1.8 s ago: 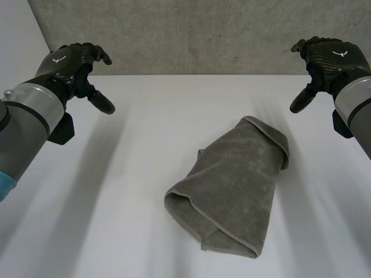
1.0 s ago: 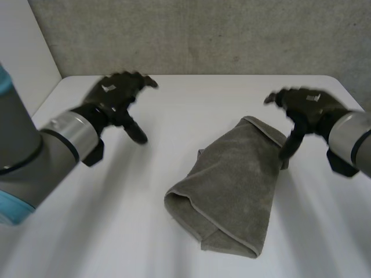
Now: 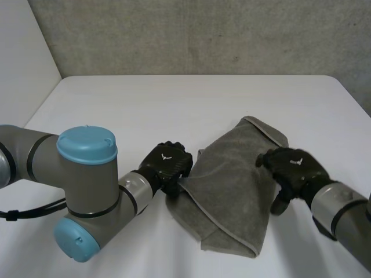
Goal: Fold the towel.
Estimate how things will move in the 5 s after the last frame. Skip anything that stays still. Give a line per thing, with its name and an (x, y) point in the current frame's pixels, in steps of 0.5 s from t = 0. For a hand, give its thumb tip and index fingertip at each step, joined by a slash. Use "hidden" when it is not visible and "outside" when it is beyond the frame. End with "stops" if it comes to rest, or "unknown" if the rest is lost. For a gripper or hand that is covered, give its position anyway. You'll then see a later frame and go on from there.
gray towel: (233, 187) (232, 186) (231, 186) (231, 185) (227, 174) (223, 164) (219, 153) (224, 154) (229, 155) (230, 158) (230, 158)
left robot hand: (174, 192)/(185, 175) (172, 188)/(182, 172) (171, 184)/(178, 169) (169, 180)/(174, 165) (167, 160)/(172, 147) (165, 141)/(170, 128) (163, 122)/(168, 110) (157, 140)/(164, 123) (152, 158)/(160, 135) (166, 175)/(177, 151) (176, 188)/(190, 163)
right robot hand: (275, 212)/(257, 165) (260, 220)/(244, 175) (245, 229)/(230, 186) (230, 237)/(217, 196) (234, 203)/(221, 169) (239, 169)/(226, 142) (243, 134)/(230, 115) (251, 158)/(231, 126) (258, 181)/(232, 137) (260, 207)/(236, 157) (261, 208)/(245, 174)

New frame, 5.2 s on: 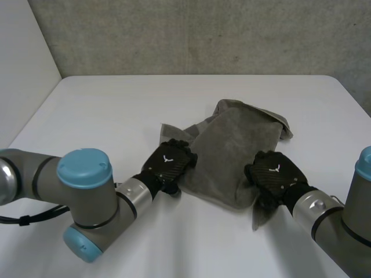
gray towel: (230, 158) (232, 151) (232, 148) (213, 132) (167, 54) (174, 149) (183, 152) (205, 151) (202, 159) (202, 154) (179, 132)
left robot hand: (177, 193)/(192, 166) (176, 183)/(189, 162) (170, 177)/(181, 160) (149, 182)/(158, 165) outside (135, 173)/(142, 155) (132, 179)/(141, 161) (123, 178)/(132, 158) (96, 166)/(103, 149) (85, 159)/(92, 141) (80, 98)/(87, 81)
right robot hand: (262, 203)/(250, 180) (273, 184)/(266, 162) (283, 174)/(277, 154) (287, 197)/(270, 177) outside (264, 166)/(245, 143) (288, 173)/(270, 149) (316, 161)/(303, 142) (303, 185)/(296, 162) (317, 174)/(314, 160) (295, 114)/(282, 97)

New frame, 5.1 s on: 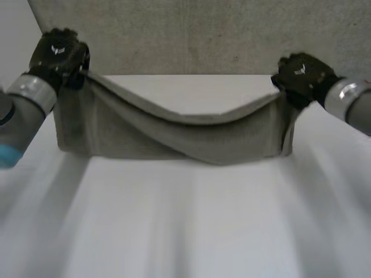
gray towel: (174, 127) (178, 62) (197, 134) (207, 154) (205, 161) (206, 156) (206, 158) (206, 158) (213, 158) (237, 160) (217, 164)
left robot hand: (79, 86)/(86, 69) outside (90, 145)/(101, 127) (85, 162)/(99, 142) (98, 142)/(109, 124) (112, 141)/(121, 121) (114, 144)/(125, 113) (113, 164)/(122, 128) (110, 161)/(118, 123) (104, 142)/(107, 101) (108, 144)/(111, 102)
right robot hand: (291, 101)/(276, 84) outside (307, 146)/(293, 127) (343, 138)/(328, 121) (310, 144)/(295, 127) (298, 137)/(285, 114) (304, 143)/(286, 101) (315, 191)/(291, 150) (327, 177)/(313, 153) (335, 135)/(328, 111) (193, 146)/(180, 130)

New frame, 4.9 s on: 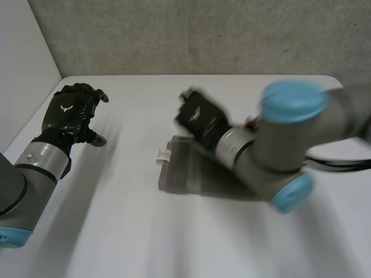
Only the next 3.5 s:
gray towel: (220, 163) (219, 165) (221, 166) (213, 167) (200, 168) (198, 171) (196, 172) (189, 175)
left robot hand: (104, 142)/(107, 101) (129, 152)/(134, 111) (155, 162)/(163, 121) (158, 165)/(166, 124) (146, 159)/(151, 119) (144, 148)/(147, 108) (178, 172)/(185, 133) (169, 189)/(172, 155)
right robot hand: (191, 137)/(177, 120) (227, 167)/(212, 144) (269, 194)/(253, 163) (241, 197)/(225, 170) (186, 186)/(169, 163) (216, 179)/(189, 135) (229, 173)/(218, 129) (210, 182)/(197, 142)

